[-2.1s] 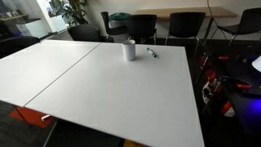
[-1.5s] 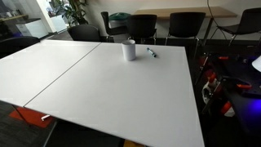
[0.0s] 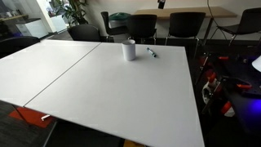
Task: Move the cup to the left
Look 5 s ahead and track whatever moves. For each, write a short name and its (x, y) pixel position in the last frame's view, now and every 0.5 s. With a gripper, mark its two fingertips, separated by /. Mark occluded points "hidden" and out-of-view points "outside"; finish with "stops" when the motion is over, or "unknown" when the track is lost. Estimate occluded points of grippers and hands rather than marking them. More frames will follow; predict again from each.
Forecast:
gripper: (159, 3)/(160, 8) (146, 20)/(145, 26) (139, 28)/(137, 35) (133, 30)/(131, 37) (131, 33)/(130, 39) (130, 37)/(130, 43) (130, 37)/(130, 43) (130, 41)/(129, 47) (128, 43)/(127, 48) (126, 45)/(125, 50) (125, 48)/(125, 50)

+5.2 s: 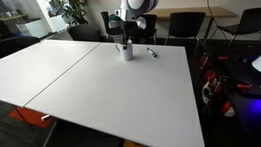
white mug: (125, 50) (125, 50) (123, 52) (121, 54) (119, 56) (115, 61) (111, 67) (108, 74) (107, 77) stops
gripper: (125, 48)/(125, 49) (125, 48)/(124, 49) (124, 49)/(124, 50) (121, 52)/(121, 53) (119, 55)/(119, 56) (116, 60)/(116, 61) (113, 67)/(113, 68) (110, 74)/(111, 75) (109, 78)/(110, 80) (110, 77)/(114, 83) (106, 66)/(114, 78)

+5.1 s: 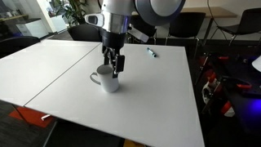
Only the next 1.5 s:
gripper: (106, 65)/(114, 77) (109, 49)/(117, 61) (124, 30)/(127, 40) (131, 24)/(133, 32)

